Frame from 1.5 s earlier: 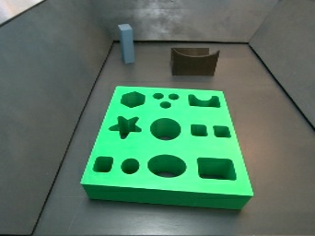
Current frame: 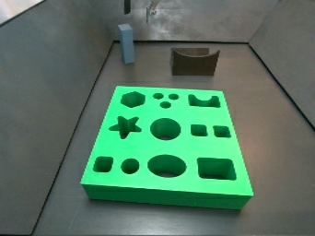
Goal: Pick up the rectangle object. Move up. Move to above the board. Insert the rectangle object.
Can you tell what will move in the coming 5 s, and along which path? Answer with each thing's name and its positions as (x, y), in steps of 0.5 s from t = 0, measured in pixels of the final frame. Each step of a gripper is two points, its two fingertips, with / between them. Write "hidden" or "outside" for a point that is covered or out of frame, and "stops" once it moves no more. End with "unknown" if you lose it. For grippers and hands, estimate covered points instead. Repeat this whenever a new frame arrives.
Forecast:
blue rectangular block: (127, 44) (127, 44) (127, 44) (126, 44) (126, 44) (126, 43) (126, 43) (127, 41) (125, 27) (121, 10) (119, 0)
gripper: (150, 23)/(130, 15) (142, 27)/(127, 18) (137, 31)/(126, 21) (134, 37)/(127, 25) (132, 45)/(126, 33) (130, 43)/(127, 37) (130, 41)/(127, 36) (131, 42)/(128, 36) (128, 26)/(126, 21) (125, 7)/(122, 2) outside

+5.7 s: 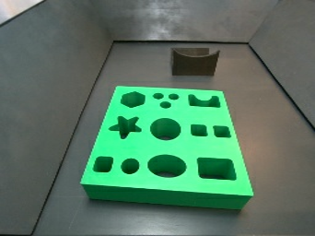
blue rectangular block: hidden hidden hidden hidden hidden hidden (163, 17) (181, 40) (203, 68) (226, 96) (235, 111)
gripper: outside outside outside outside outside outside (179, 3)/(144, 4) (211, 43)/(175, 44) (234, 54)/(196, 56) (245, 88)/(204, 93) (251, 100)/(212, 105)

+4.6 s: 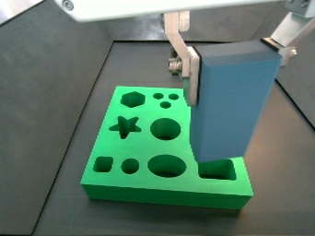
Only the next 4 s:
blue rectangular block: (230, 102) (236, 113) (237, 121) (231, 128) (228, 137) (228, 141) (226, 147) (227, 156) (227, 164)
gripper: (246, 91)/(204, 97) (255, 103)/(216, 108) (251, 112)/(216, 117) (245, 122)/(213, 125) (239, 132)/(208, 134) (243, 136)/(211, 136) (238, 142)/(208, 143) (240, 145)/(209, 145) (237, 162)/(210, 162)

